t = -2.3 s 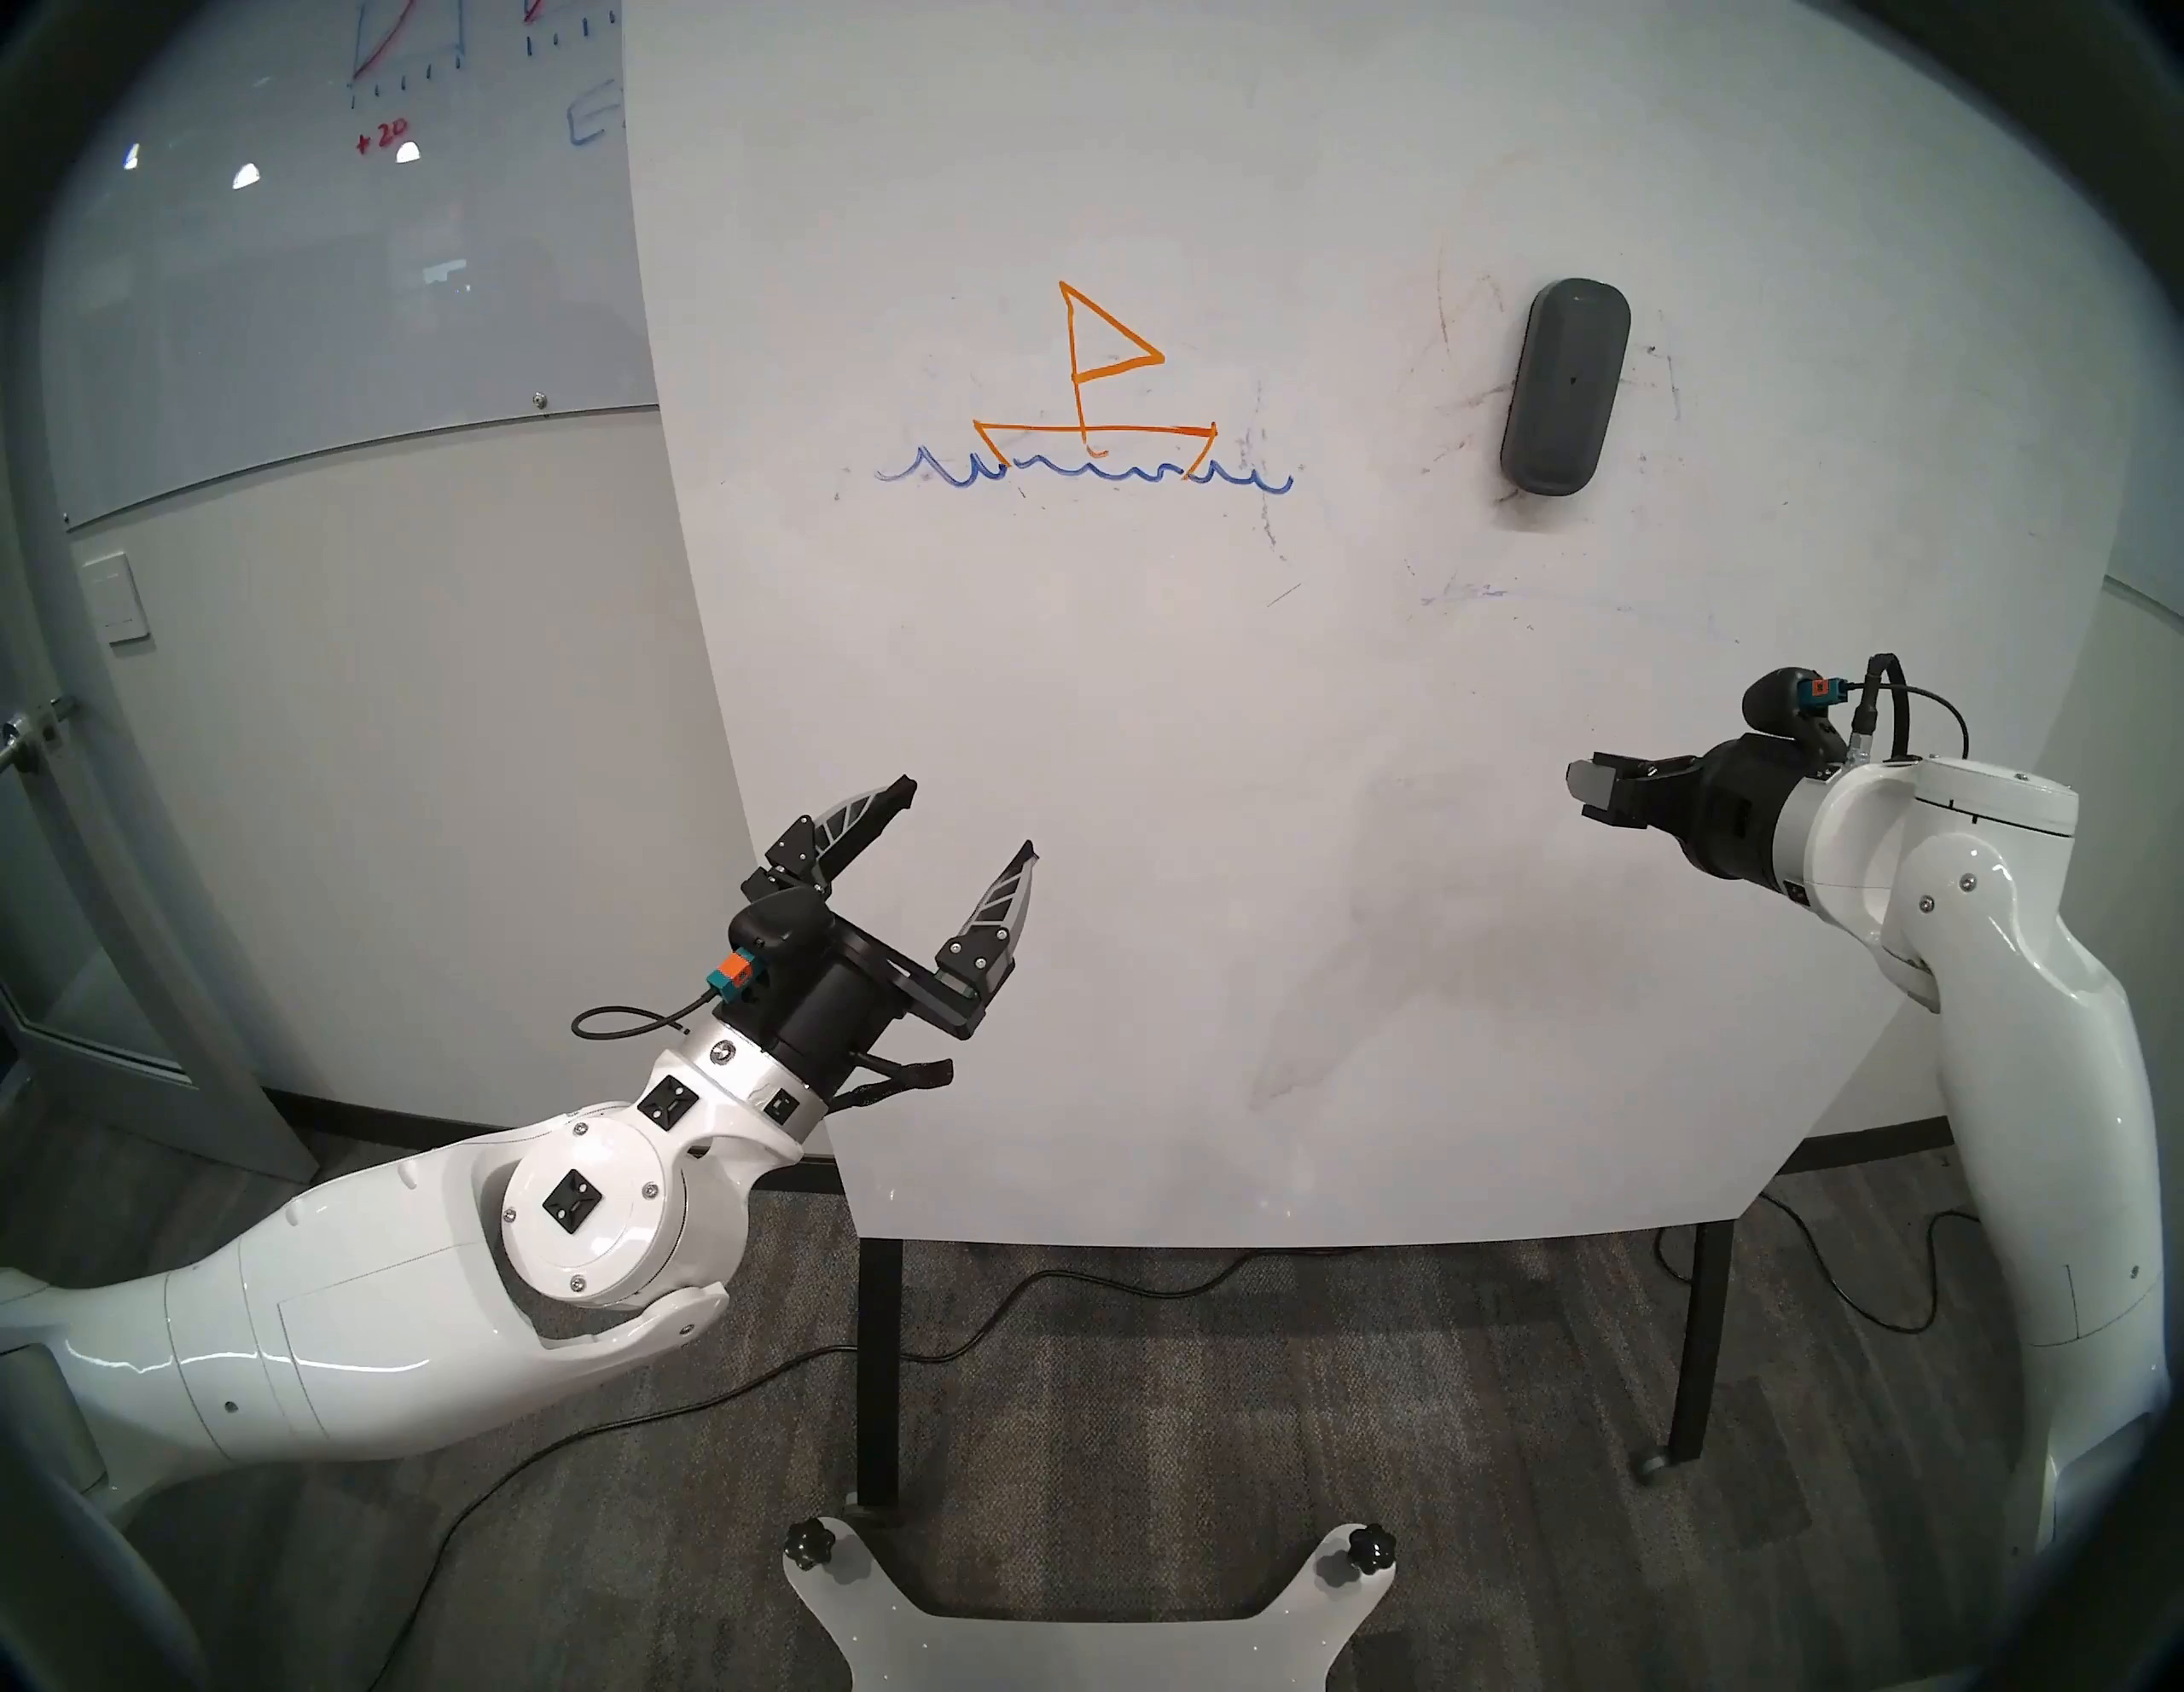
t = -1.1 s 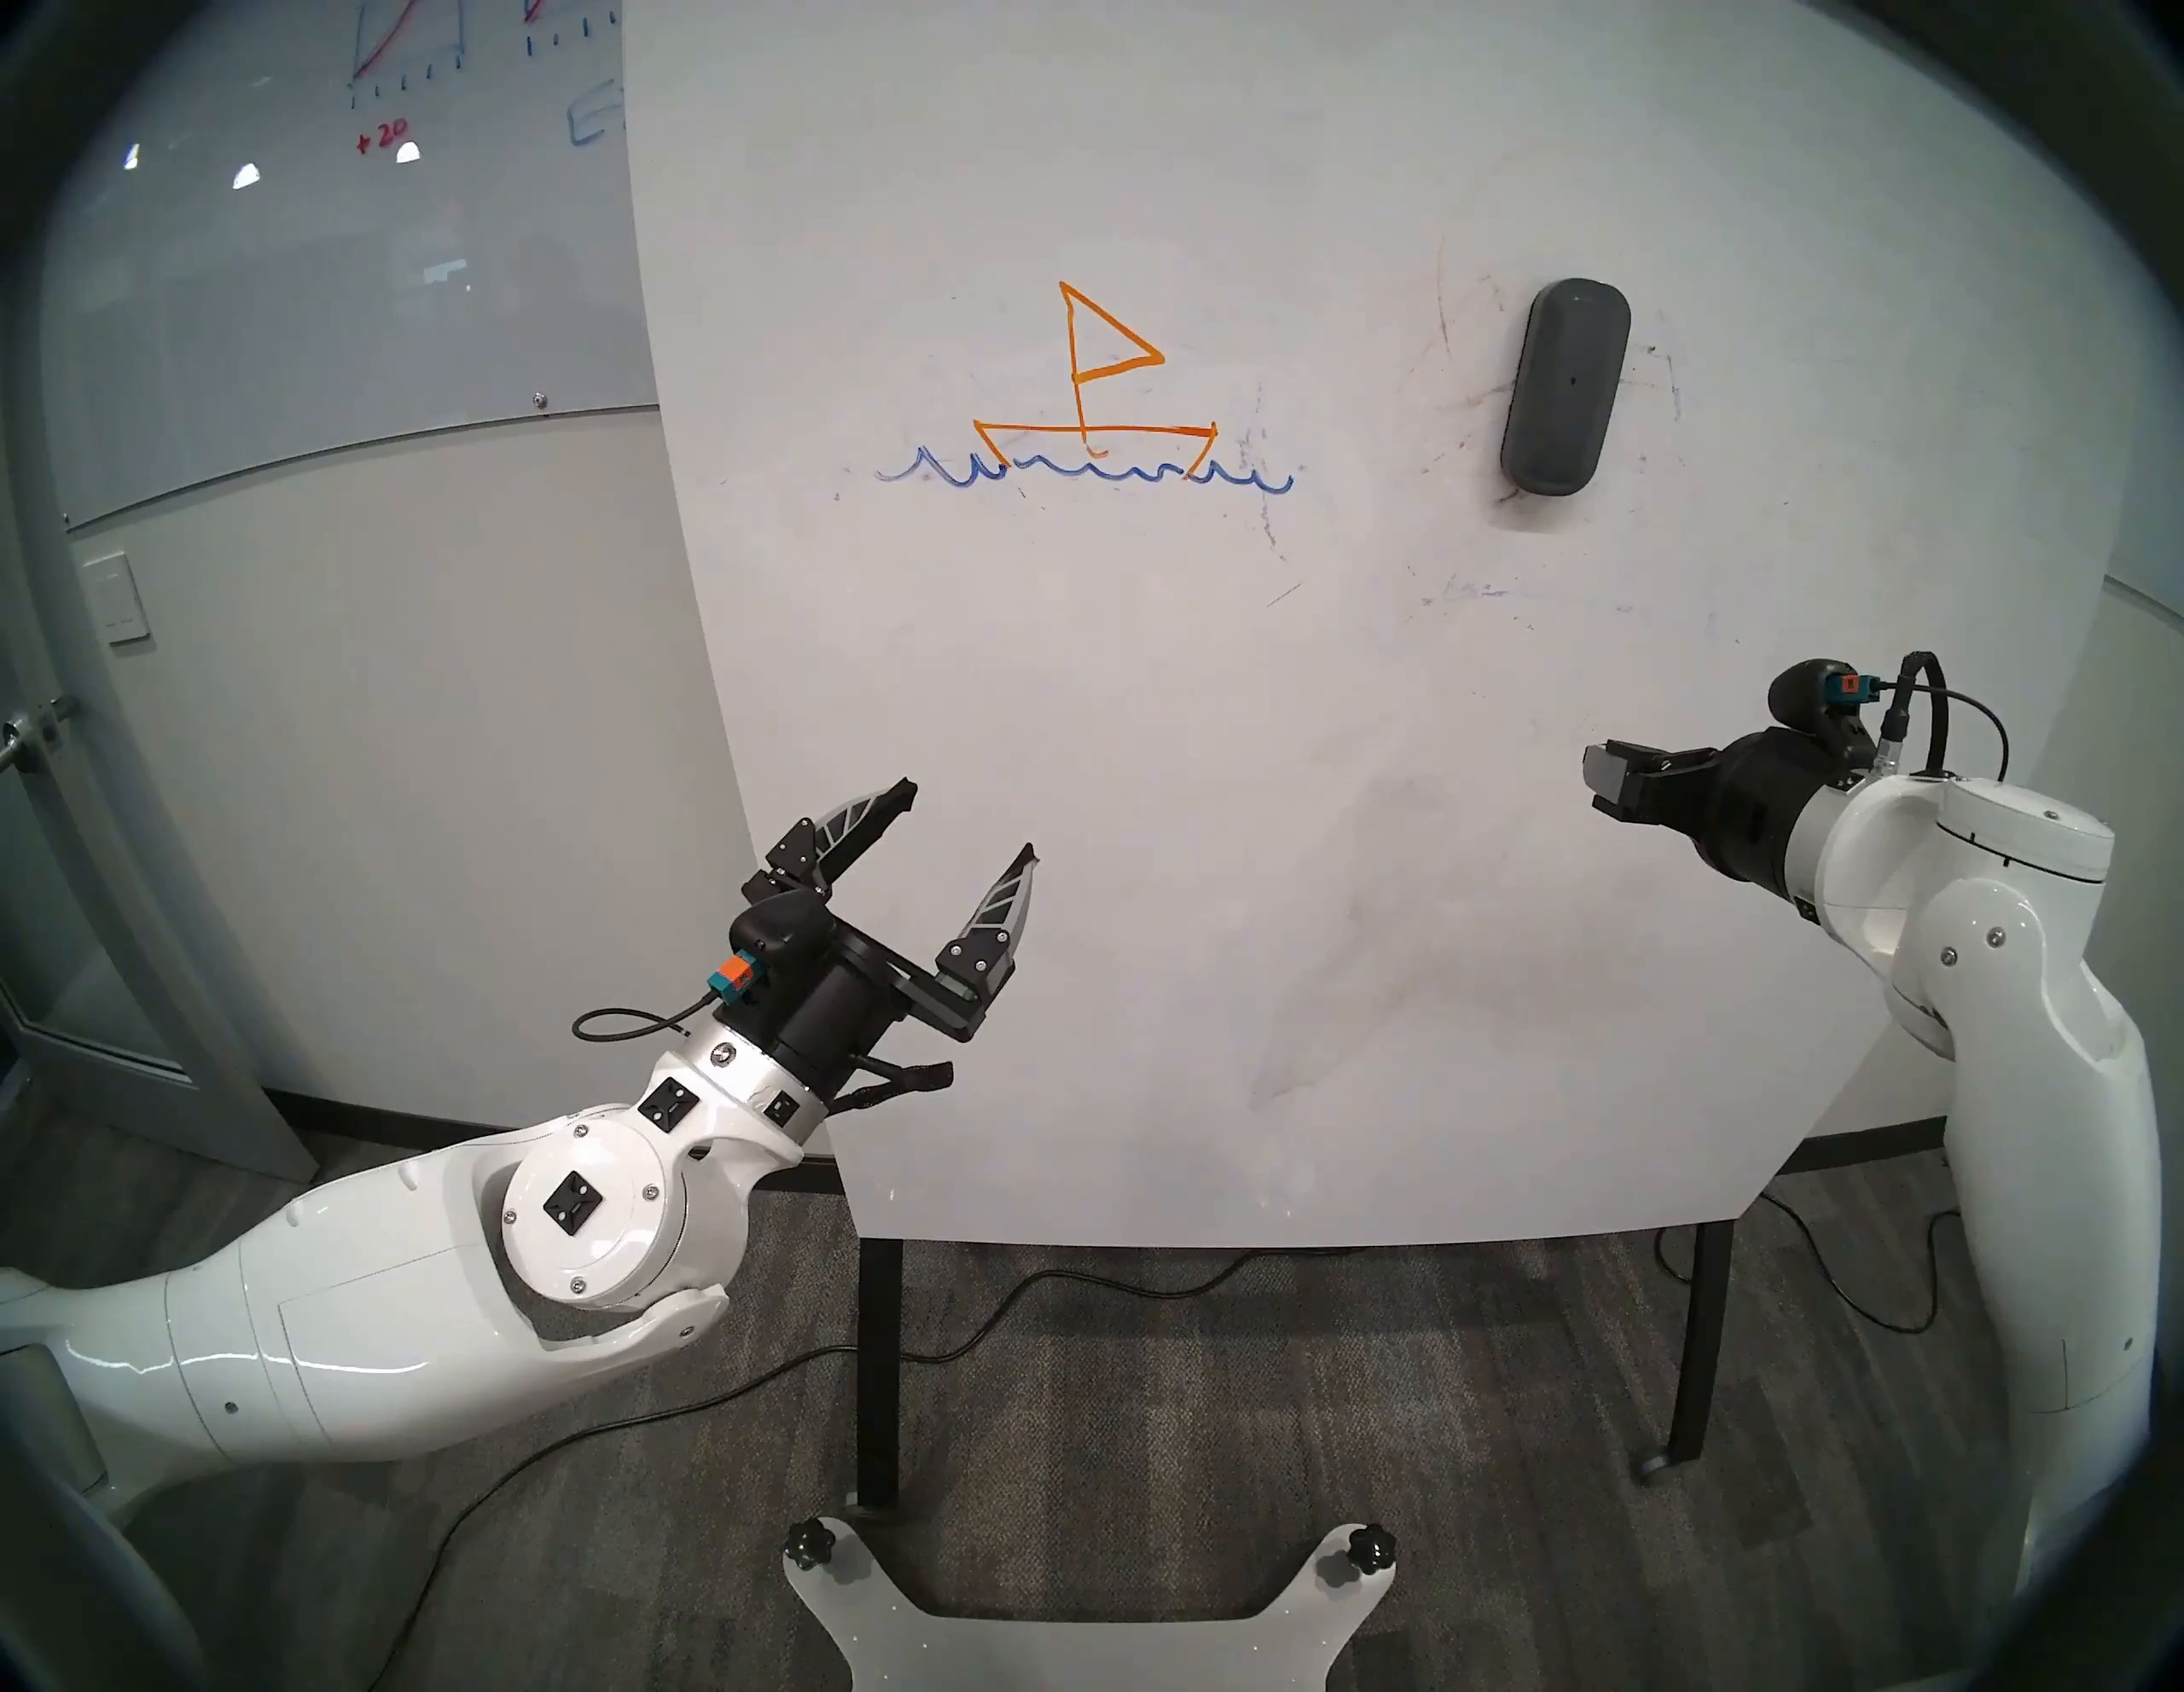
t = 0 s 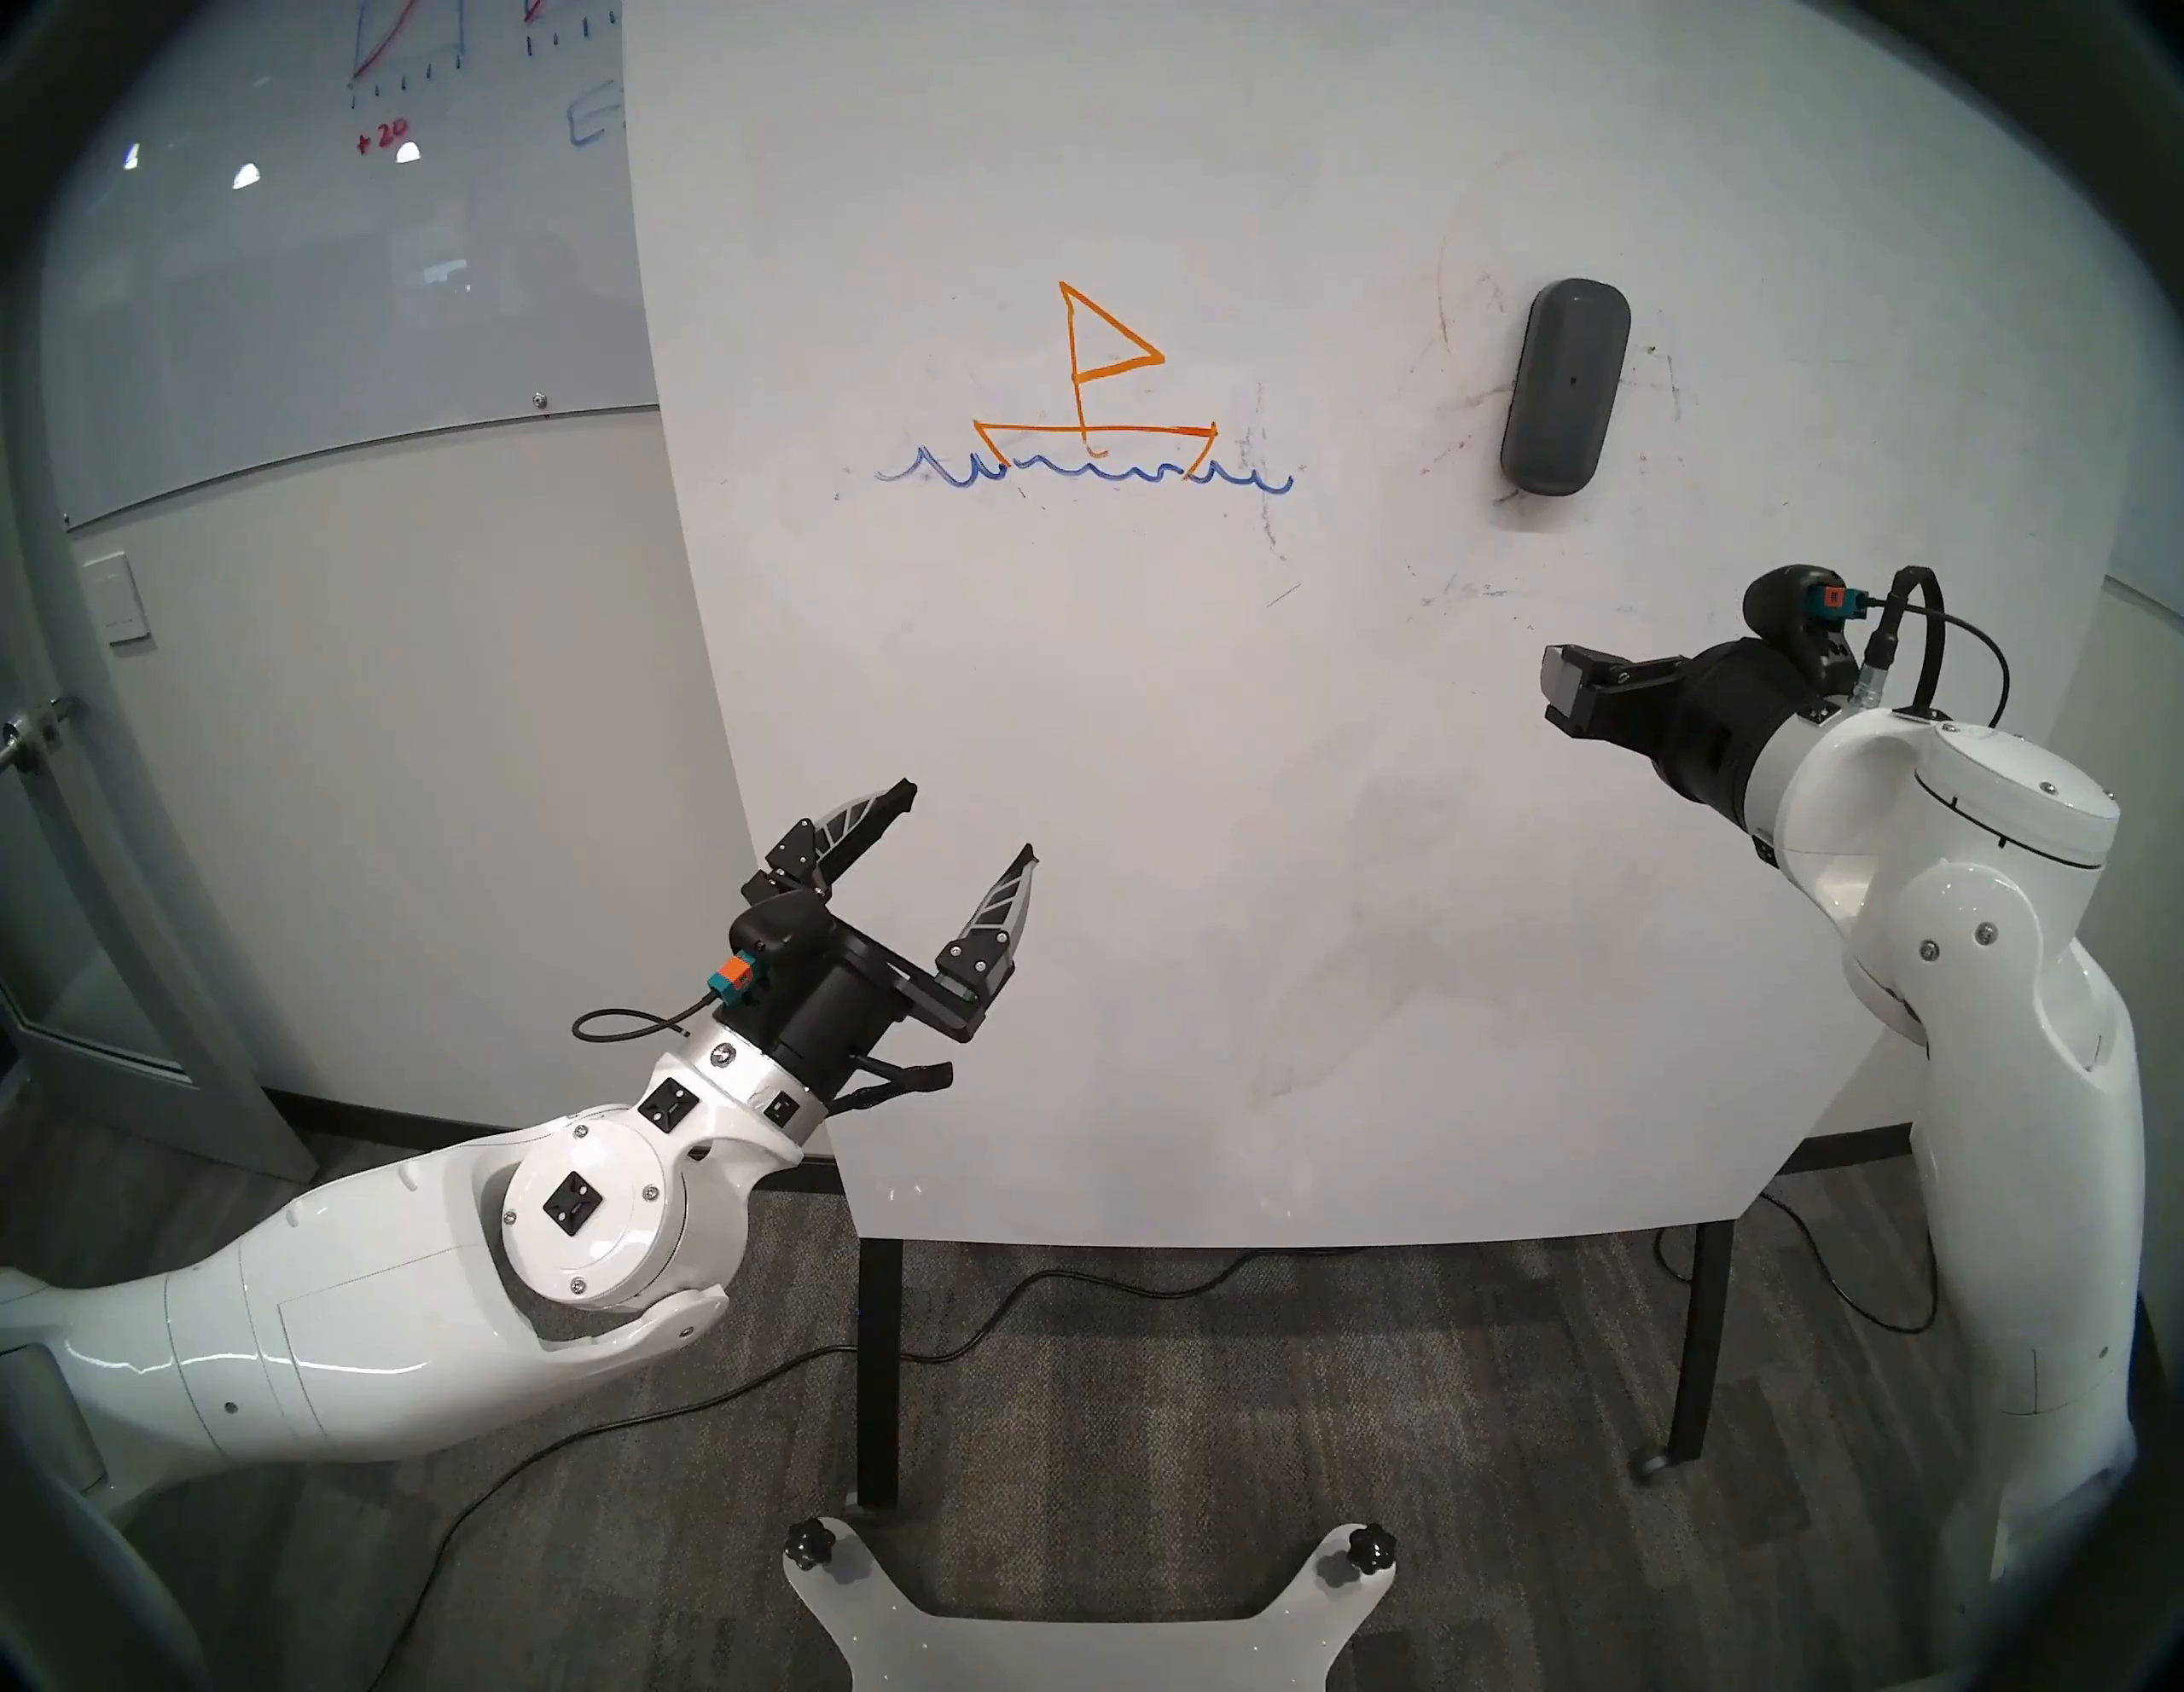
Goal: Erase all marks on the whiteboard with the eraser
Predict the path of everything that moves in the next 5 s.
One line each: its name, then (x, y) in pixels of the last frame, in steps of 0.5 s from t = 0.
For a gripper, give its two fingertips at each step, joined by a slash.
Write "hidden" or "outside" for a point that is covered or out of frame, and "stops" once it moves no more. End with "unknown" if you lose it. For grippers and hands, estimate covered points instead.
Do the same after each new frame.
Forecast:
robot's right gripper: (1669, 668)/(1552, 658) (1646, 613)/(1527, 599) (1651, 551)/(1527, 533) (1650, 529)/(1524, 507) (1640, 499)/(1513, 475) (1659, 448)/(1530, 423) (1646, 452)/(1520, 434) (1622, 464)/(1499, 449) (1641, 440)/(1517, 420) stops

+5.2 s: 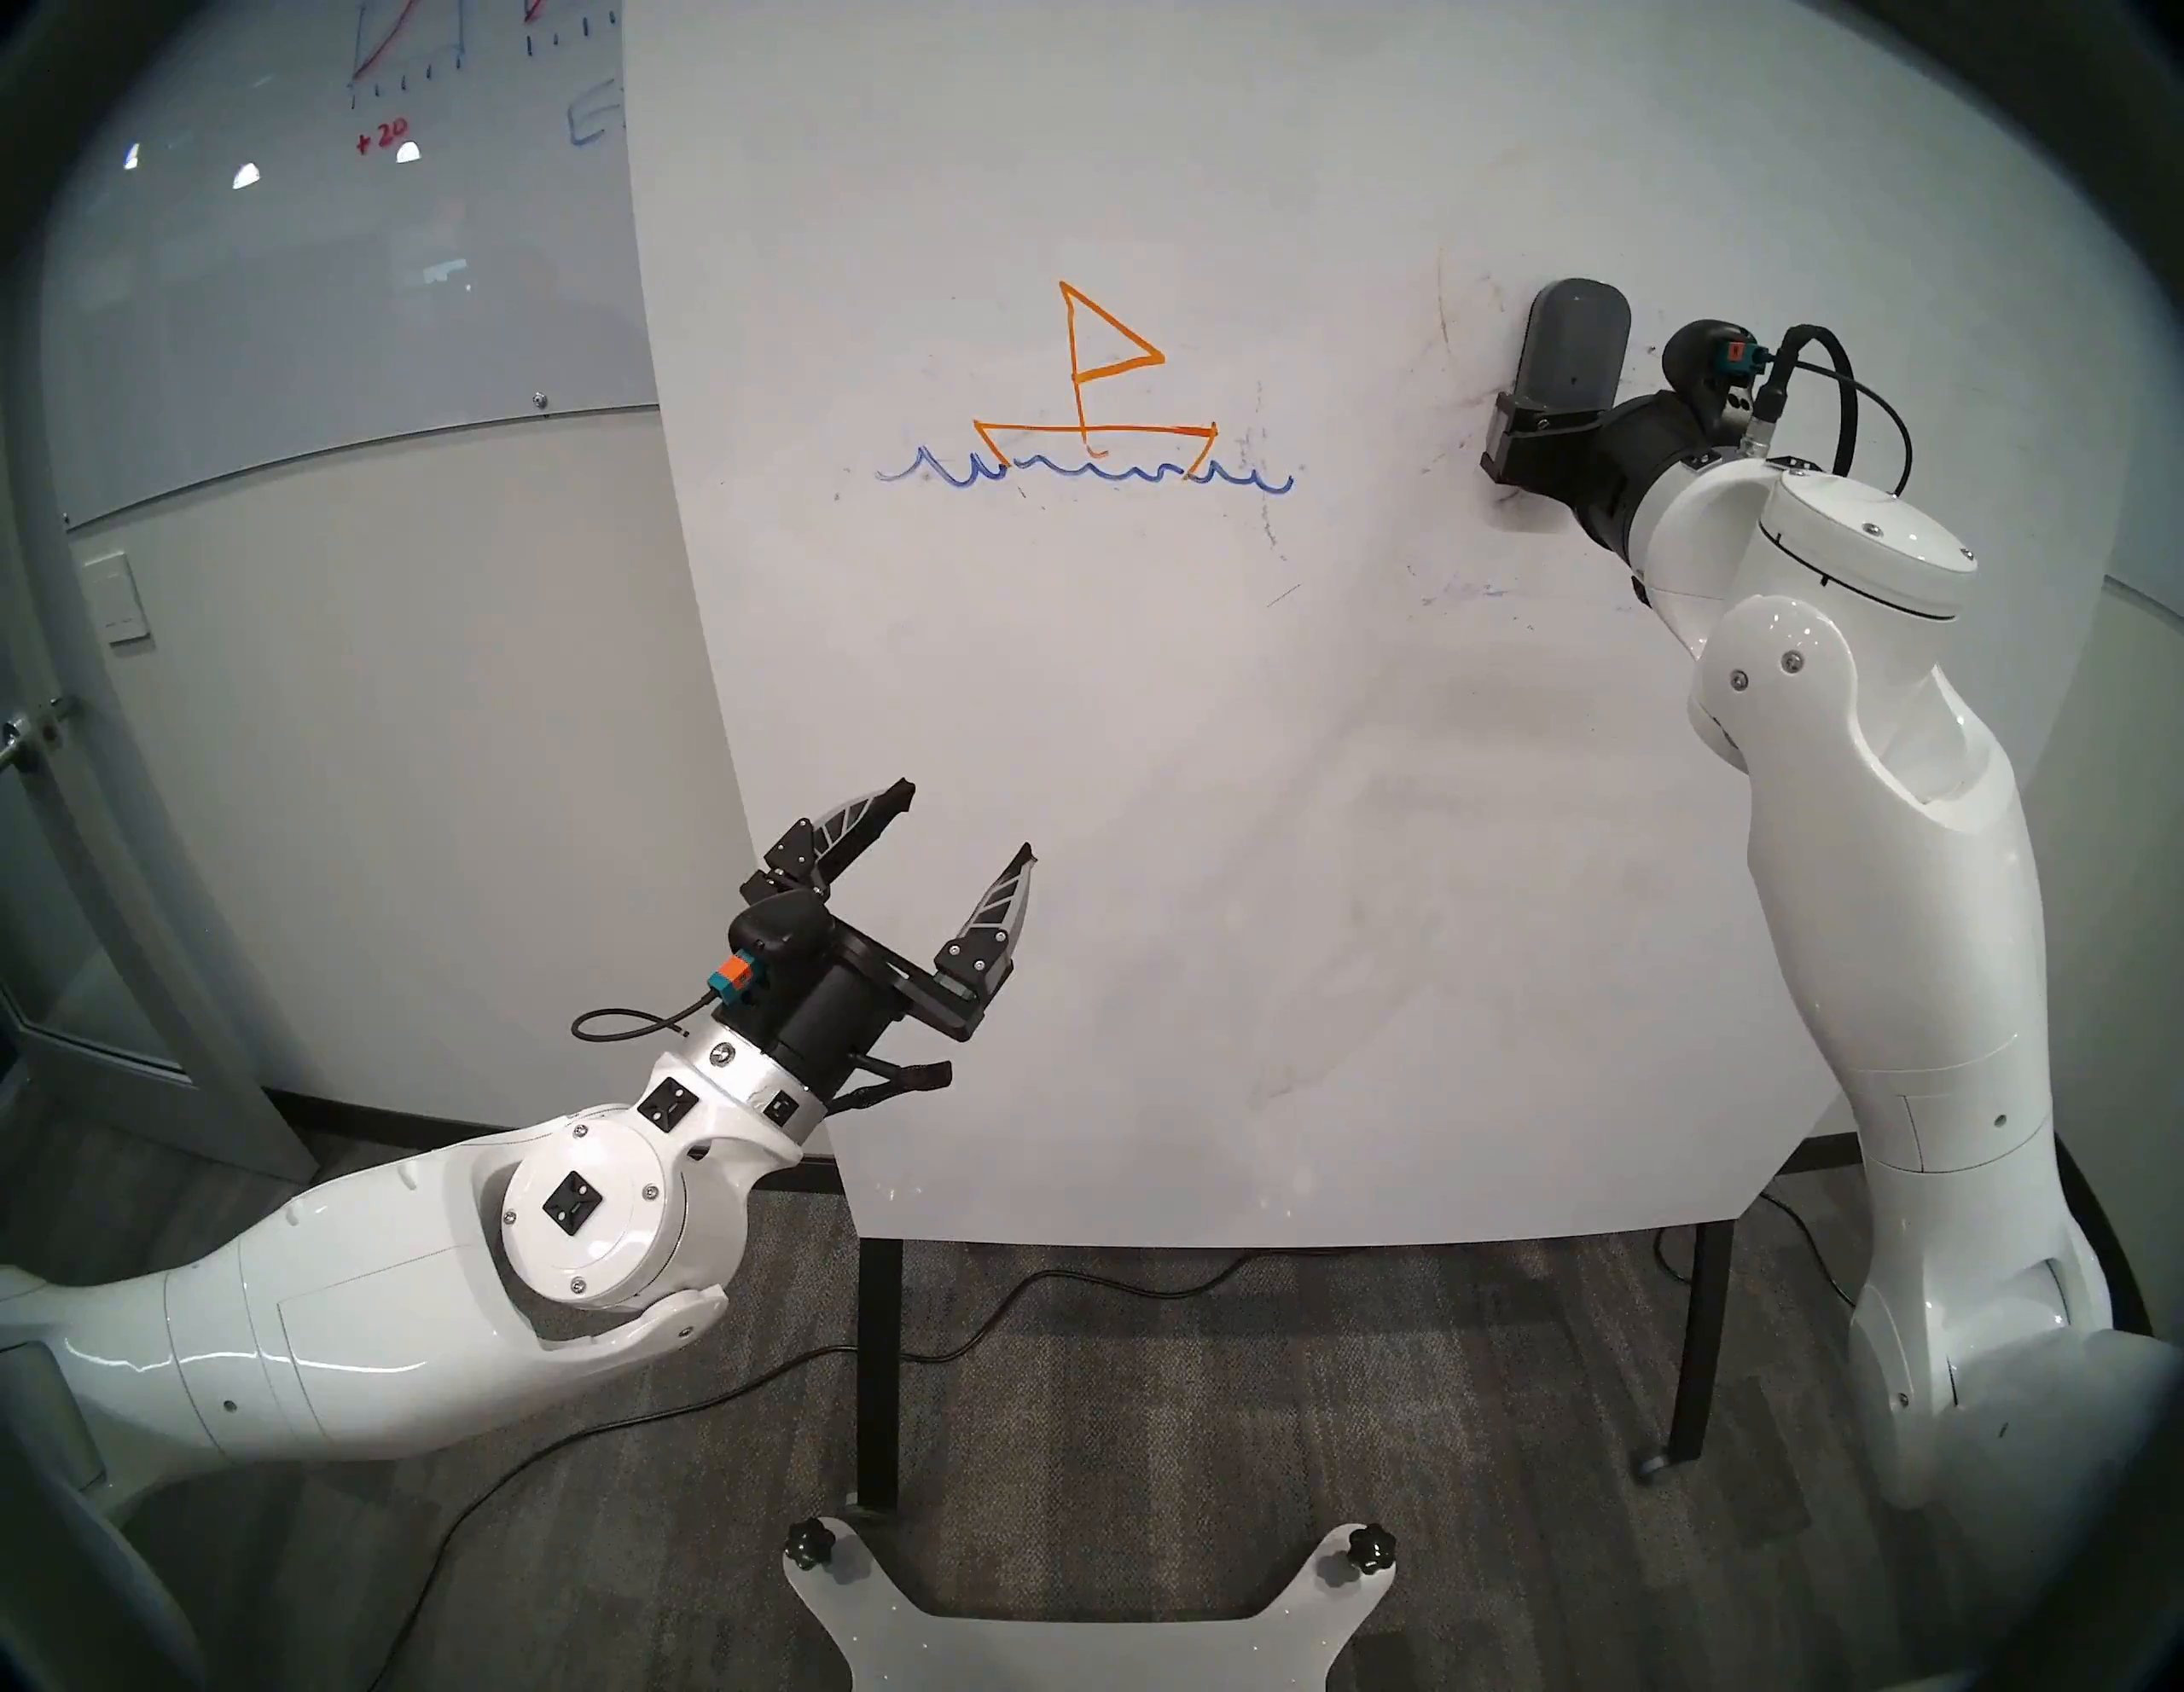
dark gray whiteboard eraser: (1563, 385) (1563, 385) (1563, 385) (1563, 385) (1563, 385) (1563, 385) (1552, 389) (1524, 396) (1497, 404) stops
robot's right gripper: (1638, 423)/(1515, 404) (1627, 430)/(1504, 412) (1634, 423)/(1510, 402) (1611, 417)/(1529, 403) (1619, 435)/(1514, 417) (1595, 429)/(1530, 418) (1590, 432)/(1532, 422) (1552, 448)/(1494, 439) (1528, 455)/(1469, 447) (1507, 461)/(1447, 453) (1510, 457)/(1449, 448)

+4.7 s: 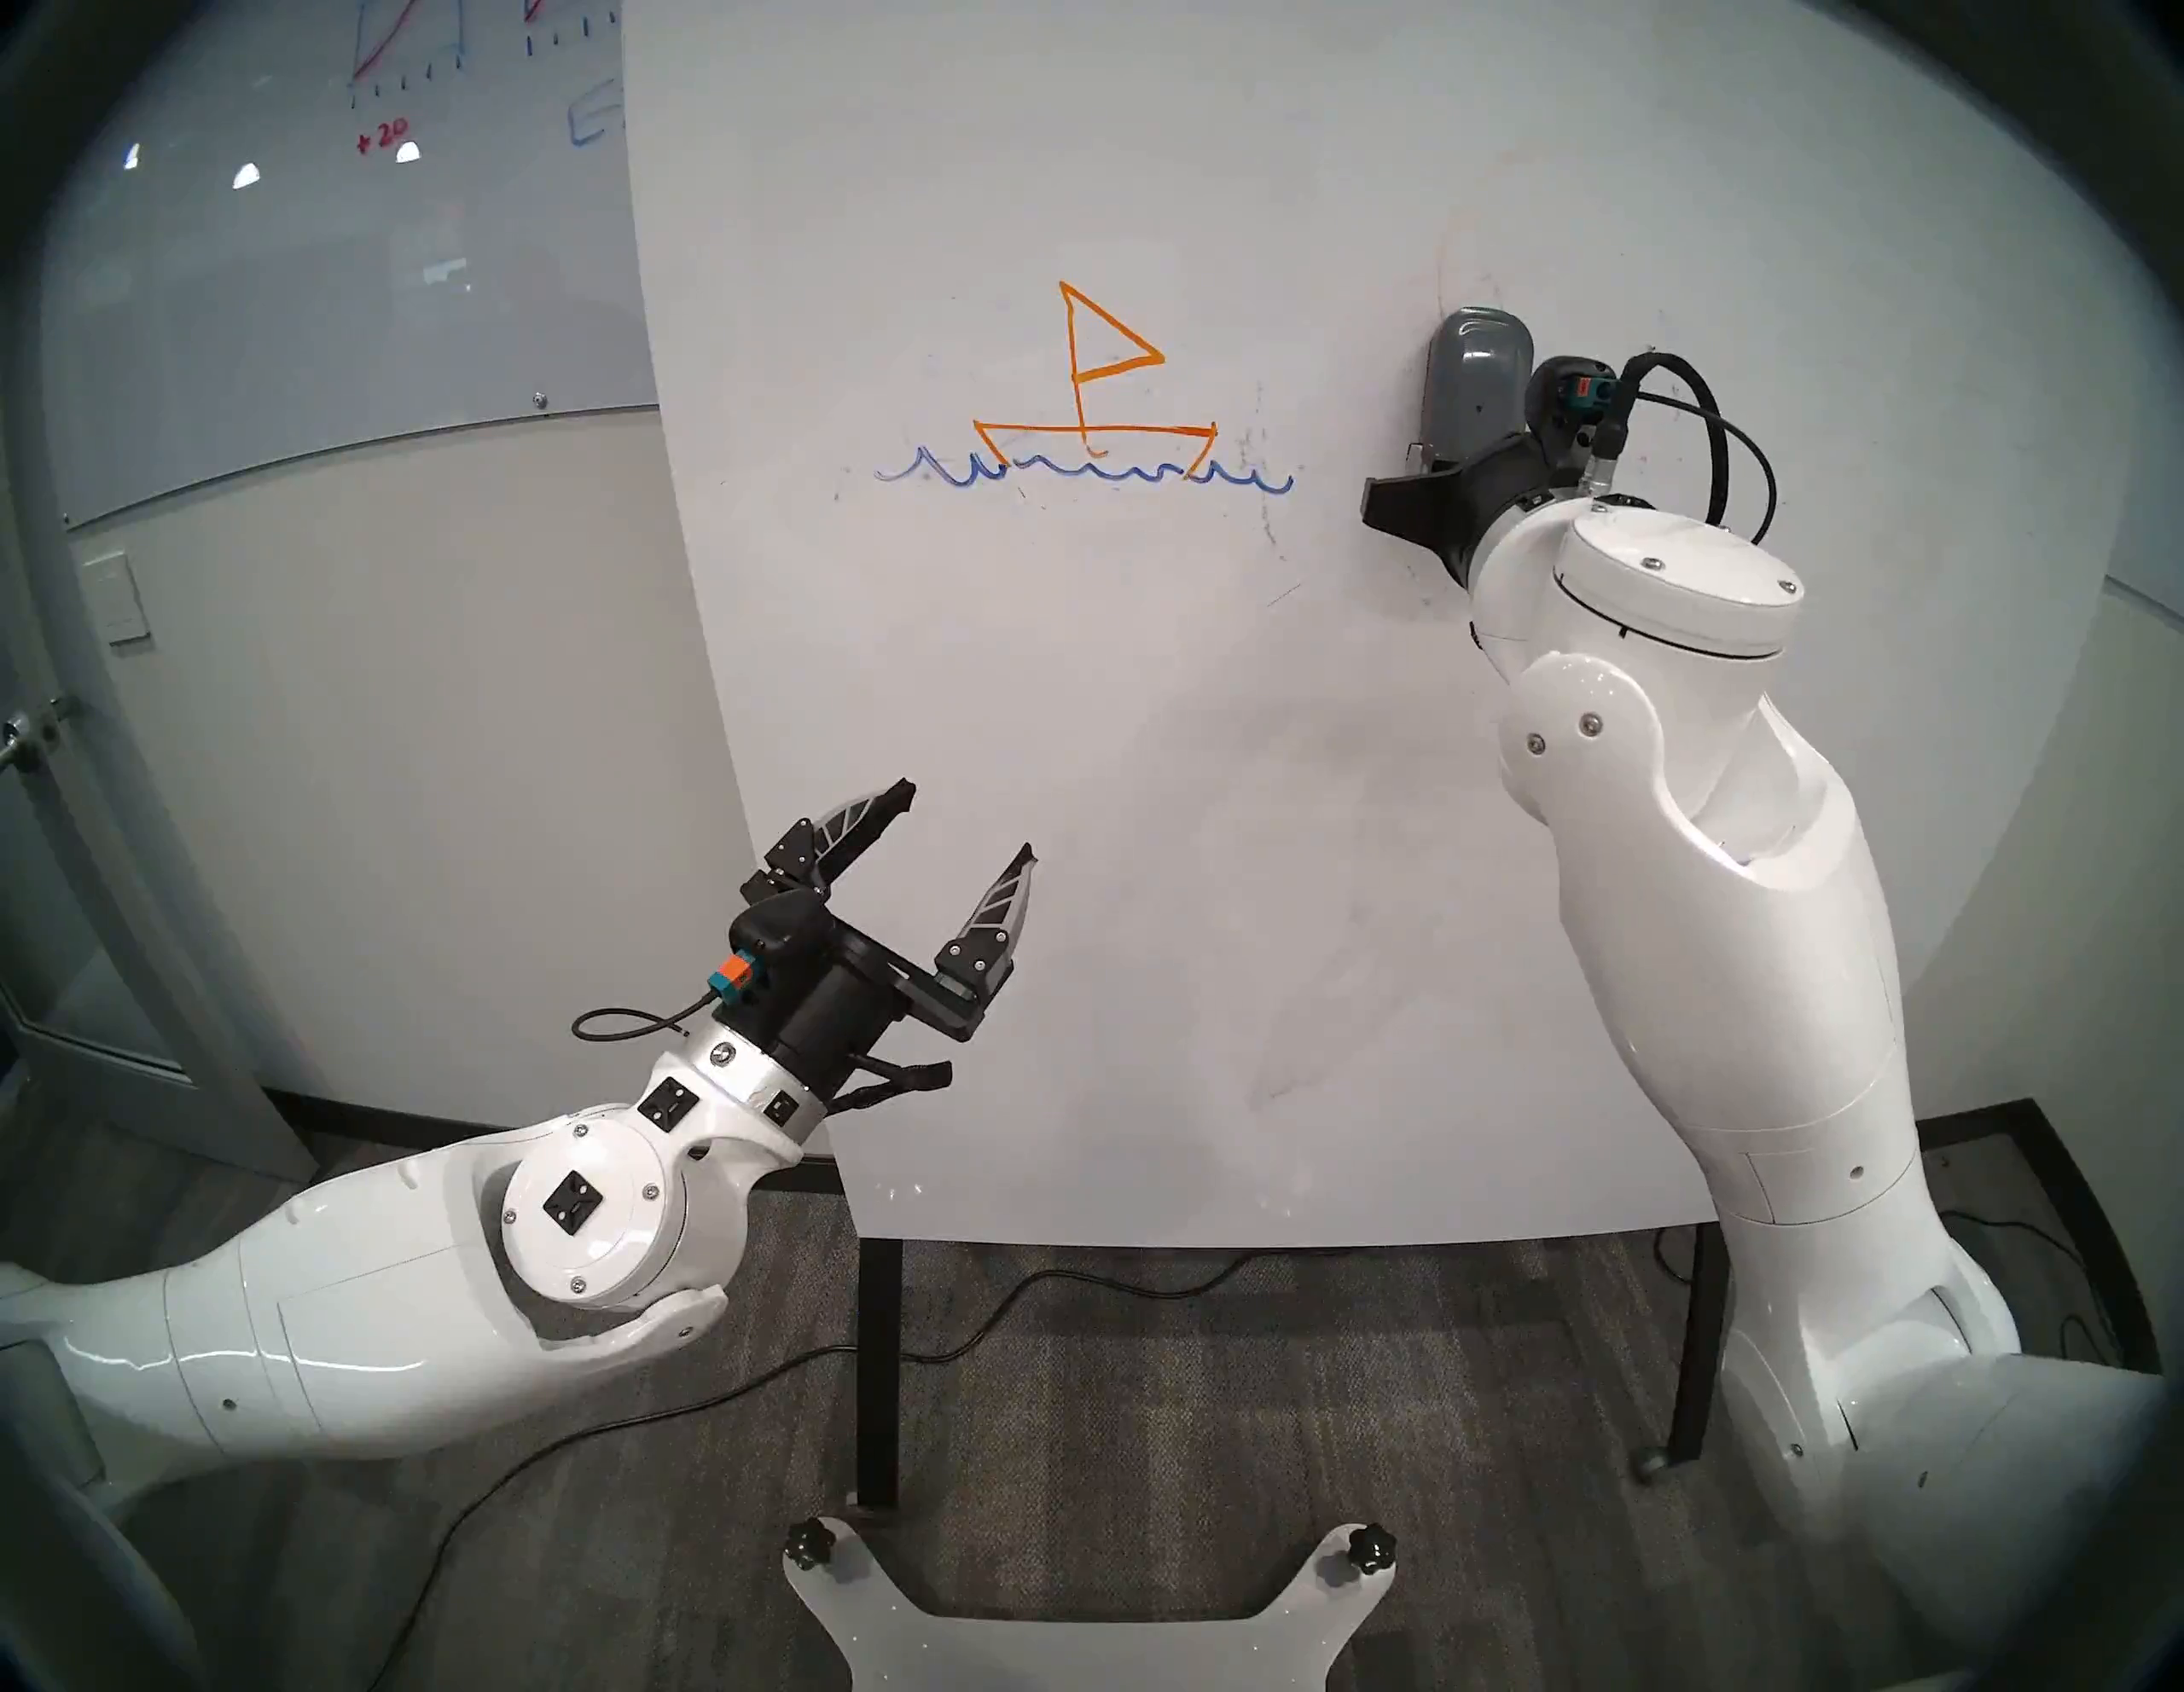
dark gray whiteboard eraser: (1471, 413) (1491, 392) (1487, 380) (1492, 375) (1500, 374) (1498, 379) (1501, 384) (1501, 385) (1441, 399) (1342, 389) (1237, 372)
robot's right gripper: (1504, 462)/(1444, 455) (1524, 444)/(1462, 433) (1516, 436)/(1451, 425) (1522, 434)/(1456, 422) (1534, 431)/(1468, 419) (1530, 437)/(1465, 426) (1533, 443)/(1467, 433) (1533, 444)/(1467, 434) (1494, 452)/(1428, 443) (1306, 480)/(1241, 473) (1219, 447)/(1153, 437)

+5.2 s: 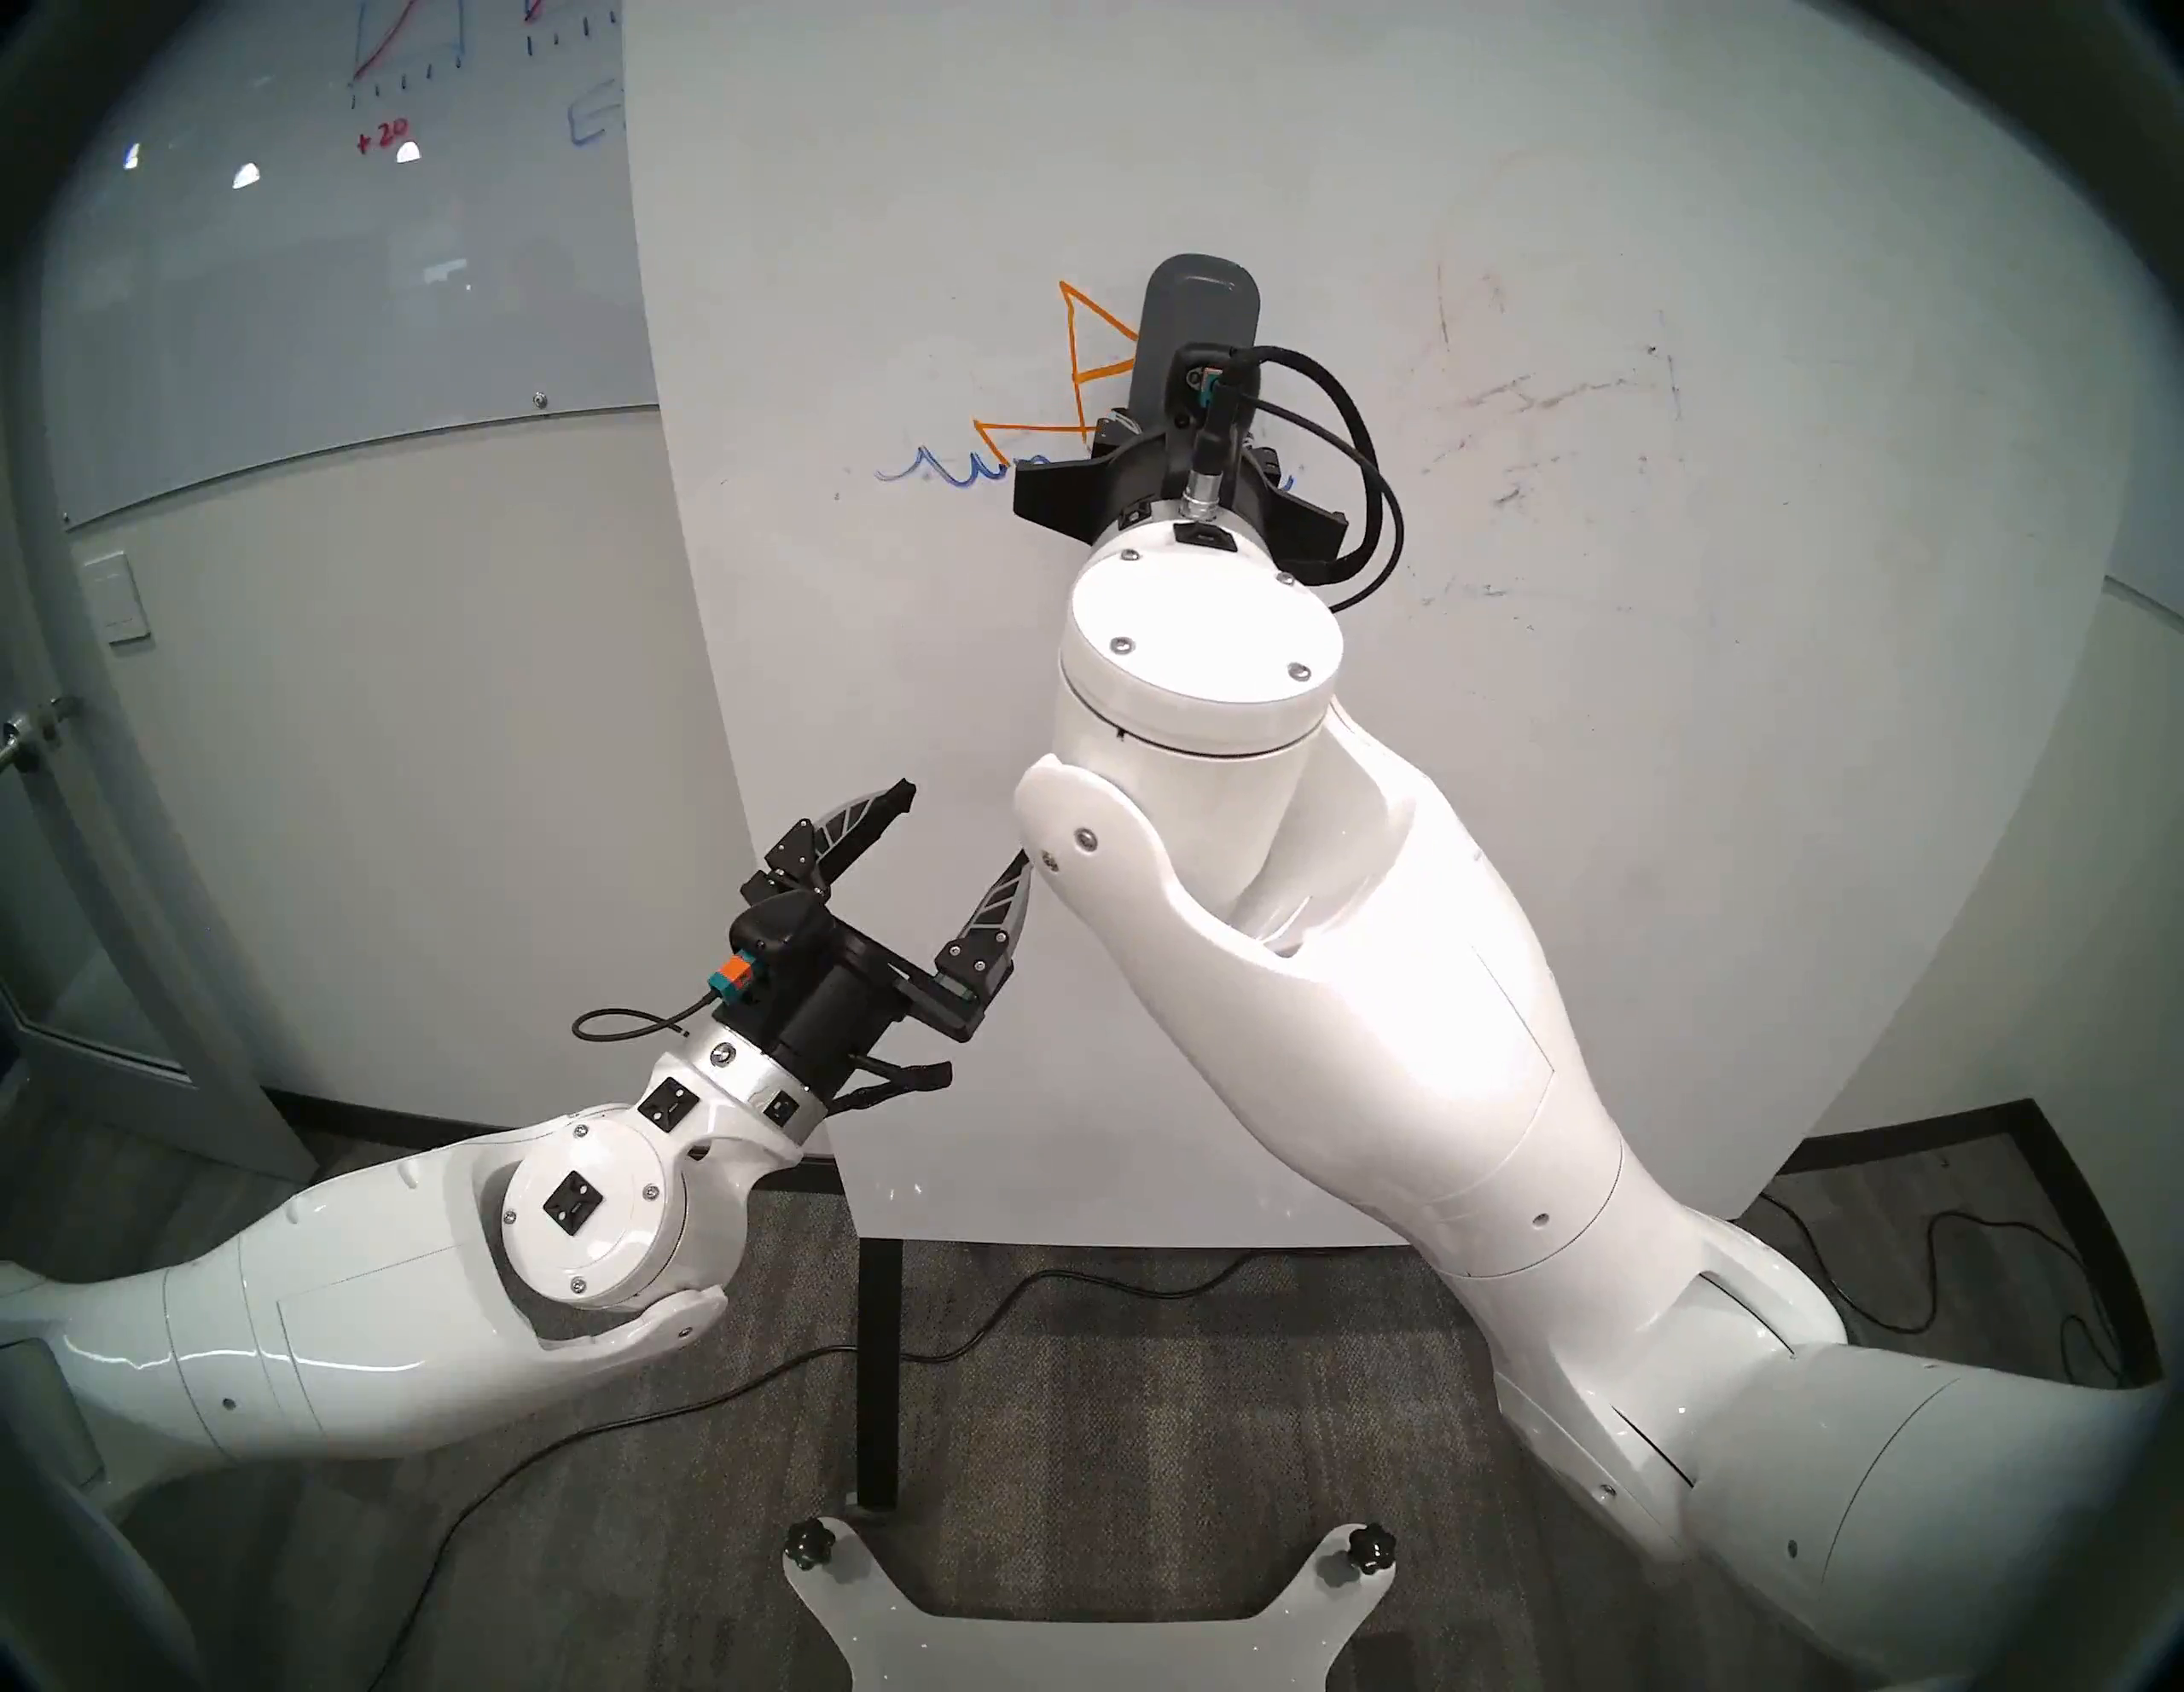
dark gray whiteboard eraser: (1194, 365) (1138, 392) (1082, 420) (990, 443) (1126, 379) (1043, 447) (1037, 456) (1089, 446) (1031, 494) (1014, 490) (1086, 442)
robot's right gripper: (1218, 431)/(1151, 419) (1184, 471)/(1123, 461) (1107, 473)/(1046, 466) (1013, 492)/(952, 487) (1146, 435)/(1085, 420) (1110, 492)/(1049, 484) (1006, 527)/(946, 521) (1174, 475)/(1115, 463) (1032, 555)/(974, 551) (1047, 527)/(988, 519) (1119, 484)/(1059, 475)

